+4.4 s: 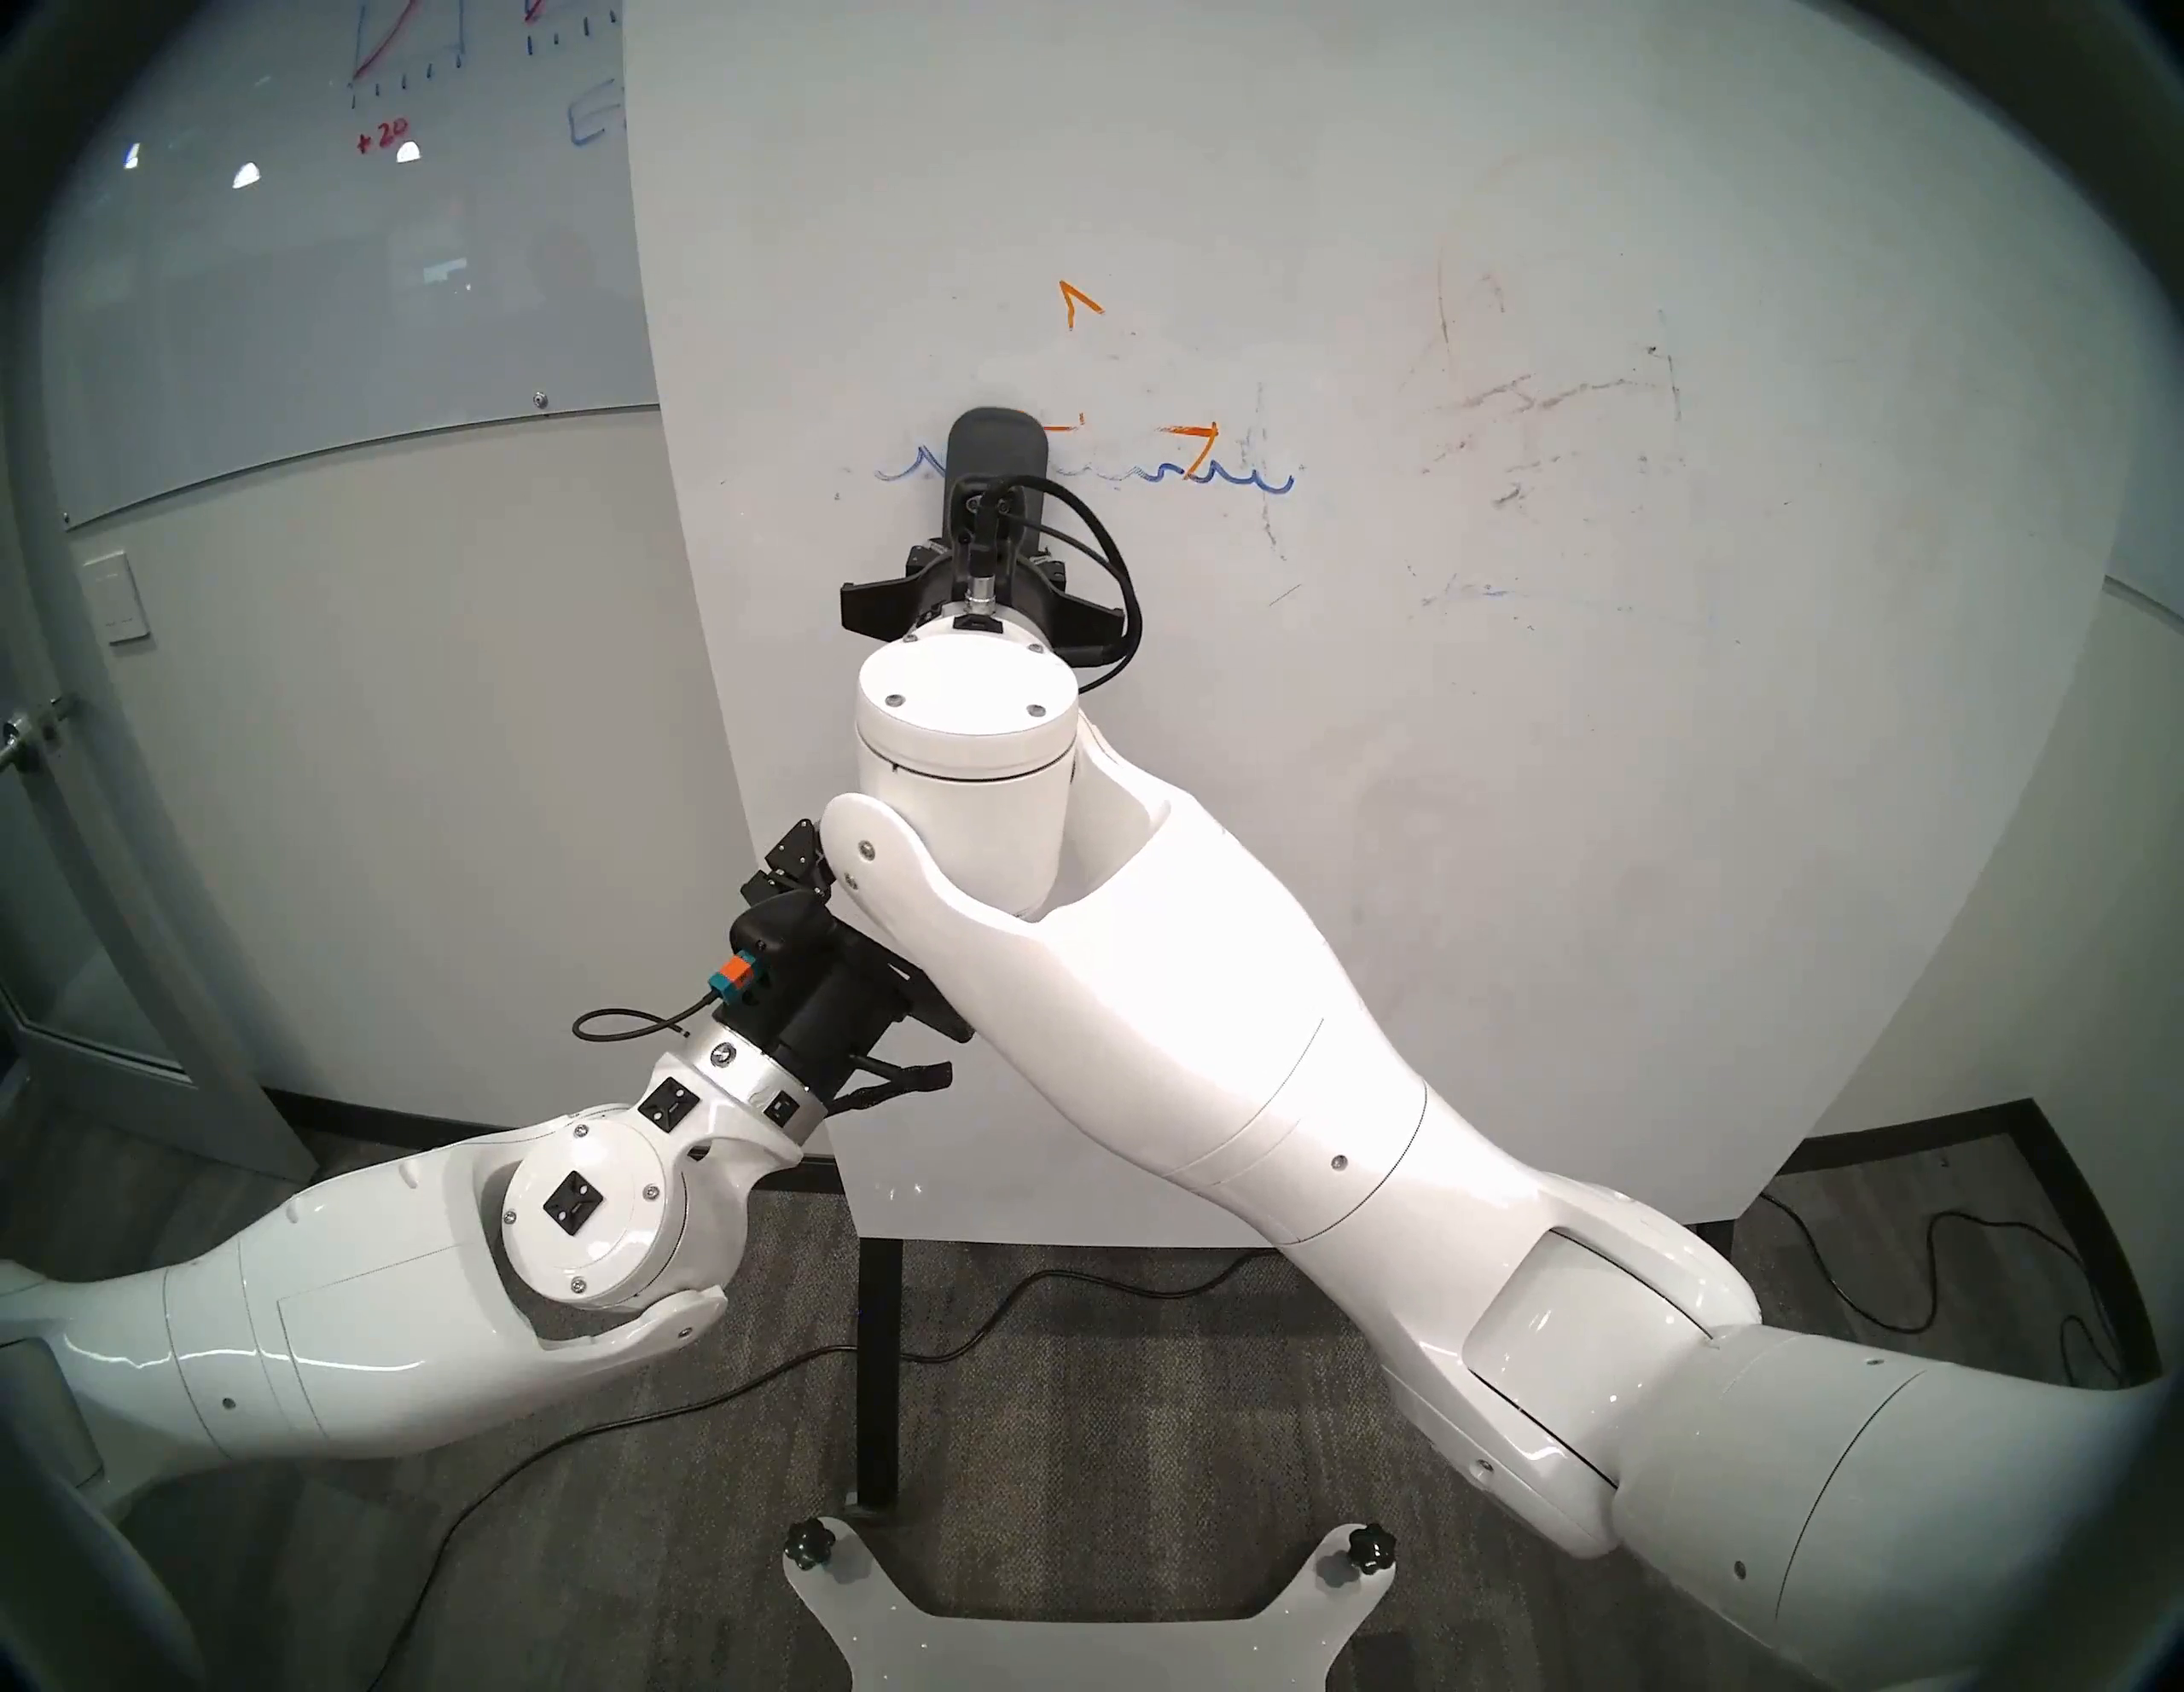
dark gray whiteboard eraser: (993, 505) (1099, 430) (1034, 490) (979, 524) (960, 465) (934, 525) (925, 534) (930, 501) (938, 482) (945, 466) (952, 450)
robot's right gripper: (1020, 549)/(962, 543) (1122, 481)/(1062, 472) (1023, 589)/(965, 586) (1009, 567)/(950, 563) (988, 504)/(928, 504) (951, 587)/(894, 588) (956, 579)/(900, 581) (960, 523)/(902, 525) (968, 505)/(909, 506) (974, 490)/(915, 493) (982, 473)/(923, 477)

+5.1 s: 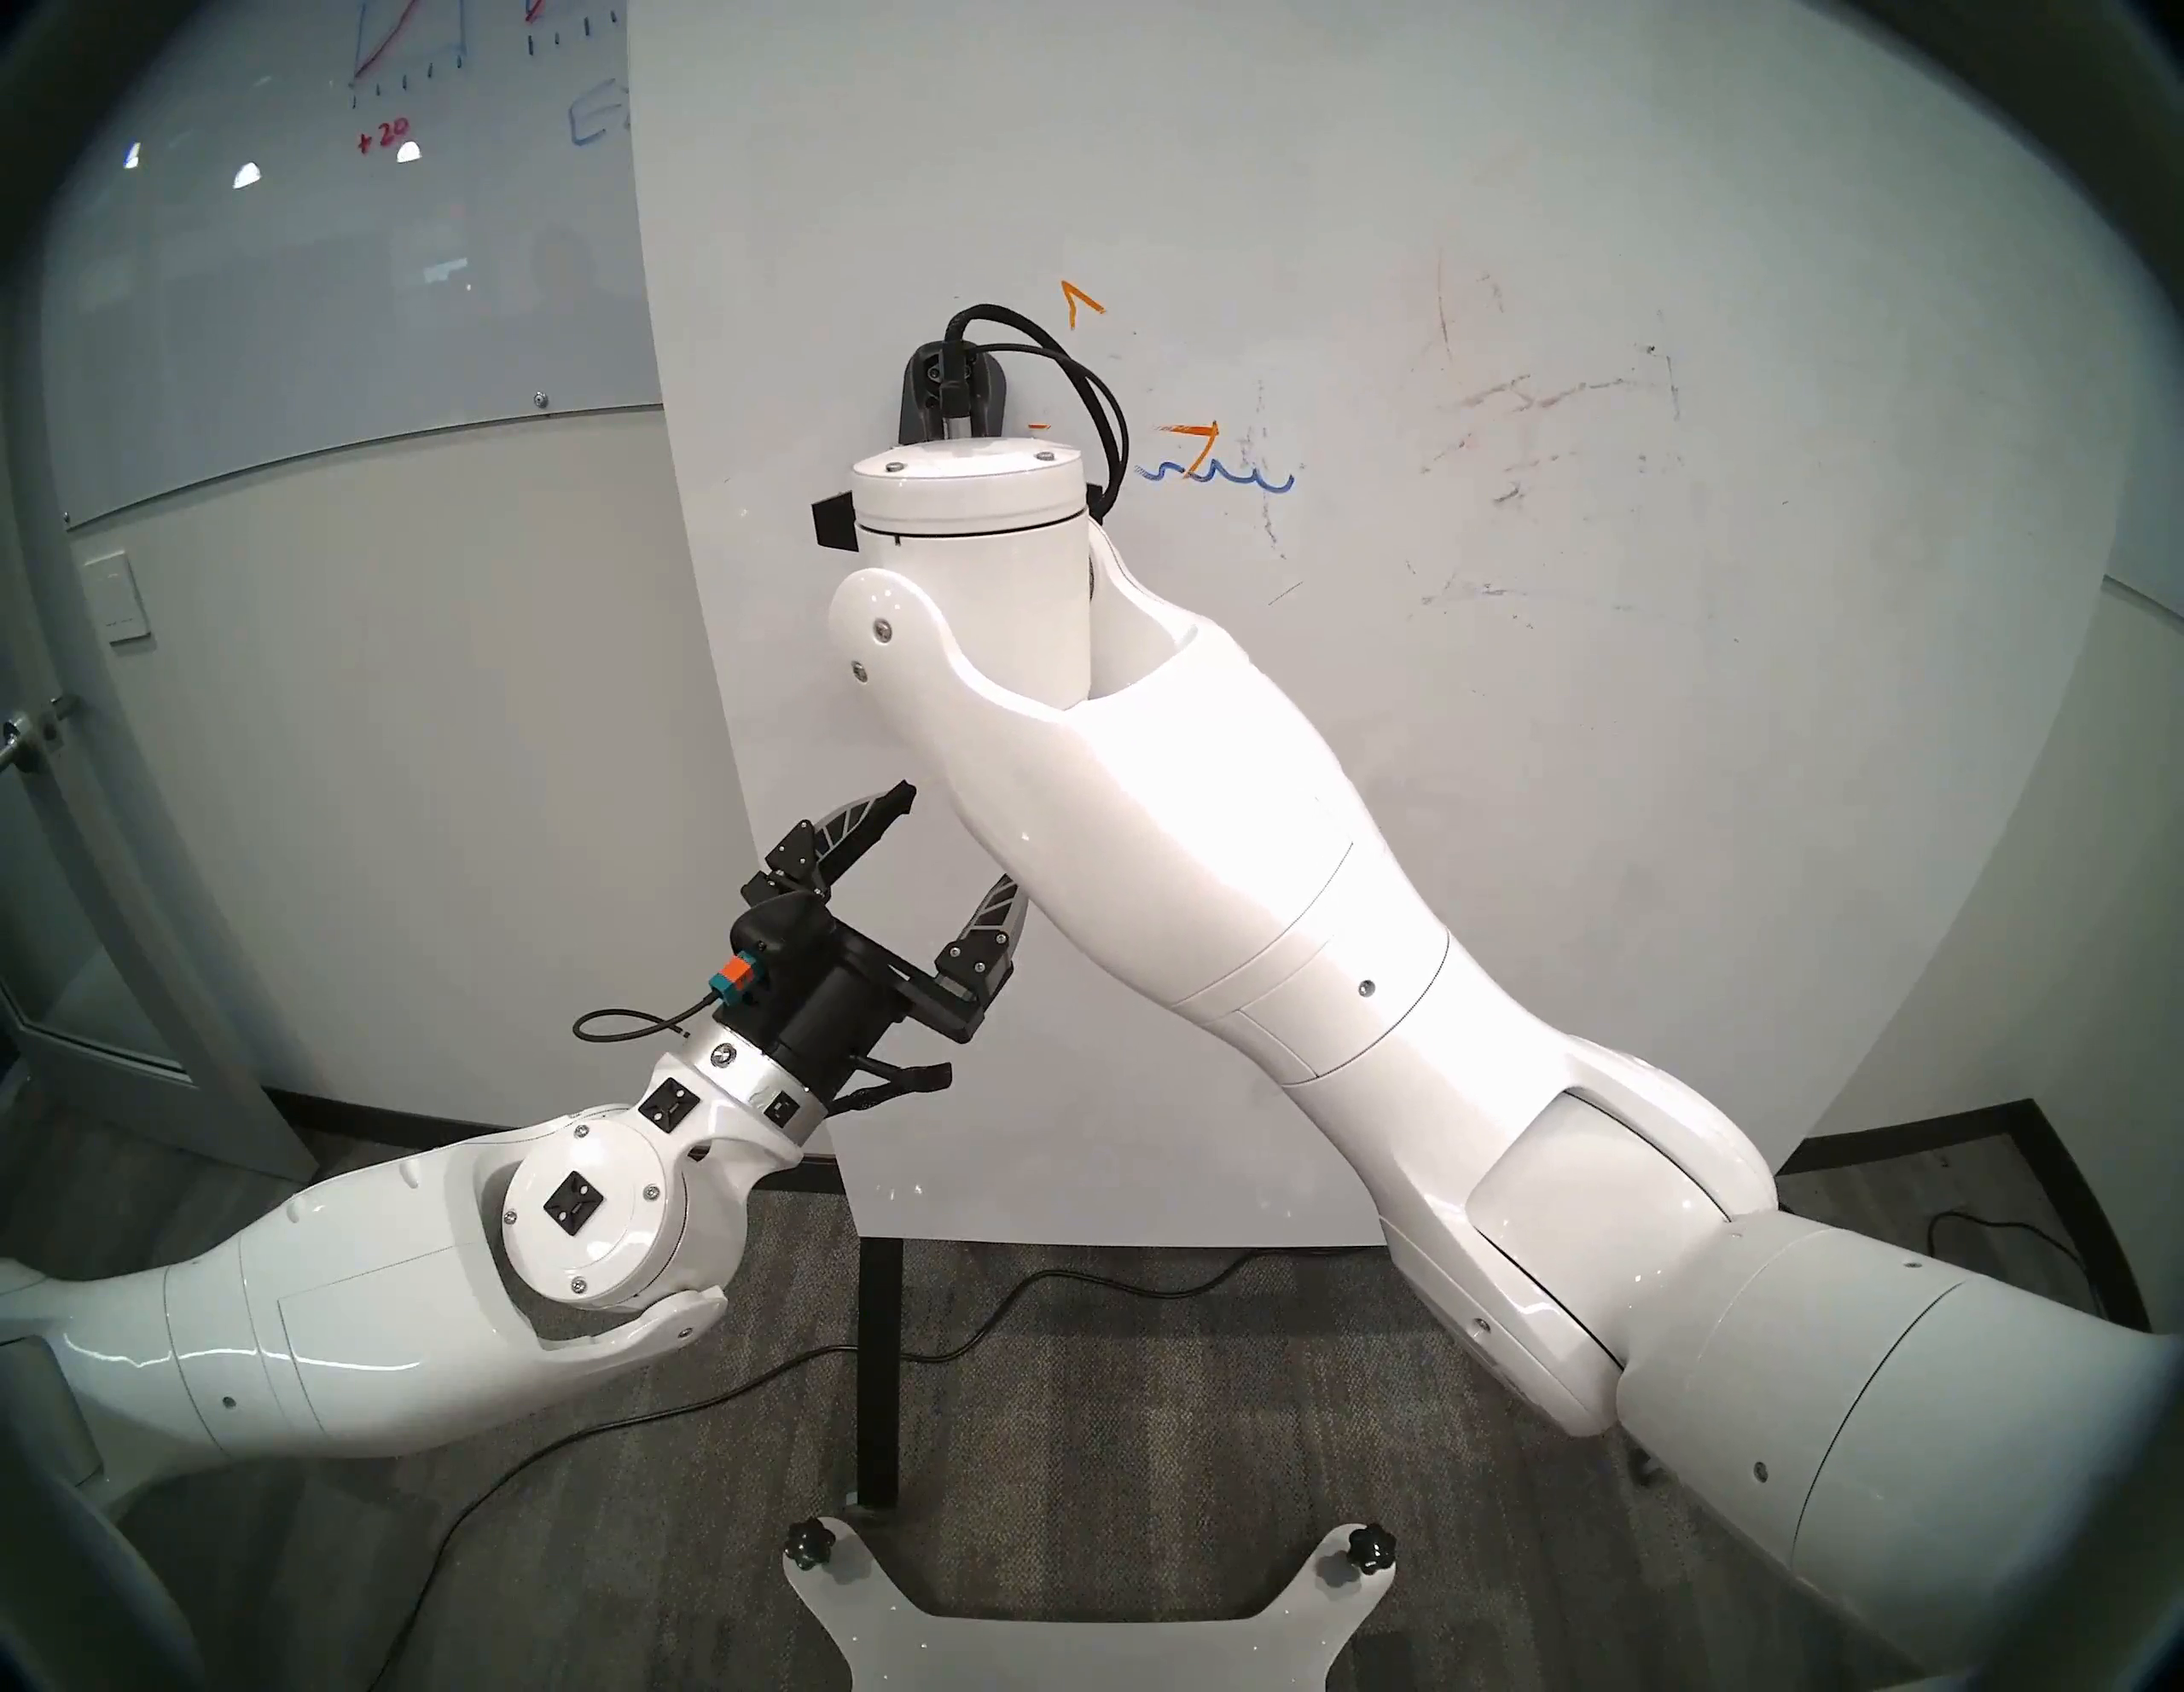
dark gray whiteboard eraser: (955, 447) (969, 423) (996, 368) (1017, 331) (1023, 311) (1030, 292) (1033, 274) (1039, 237) (1058, 184) (1074, 172) (1089, 184)
robot's right gripper: (983, 472)/(924, 476) (995, 453)/(936, 457) (1025, 403)/(964, 405) (1054, 364)/(992, 367) (1073, 334)/(1010, 336) (1071, 324)/(1008, 328) (1066, 307)/(1002, 311) (1069, 284)/(1005, 287) (1105, 205)/(1039, 207) (1113, 204)/(1046, 203) (1134, 234)/(1069, 229)

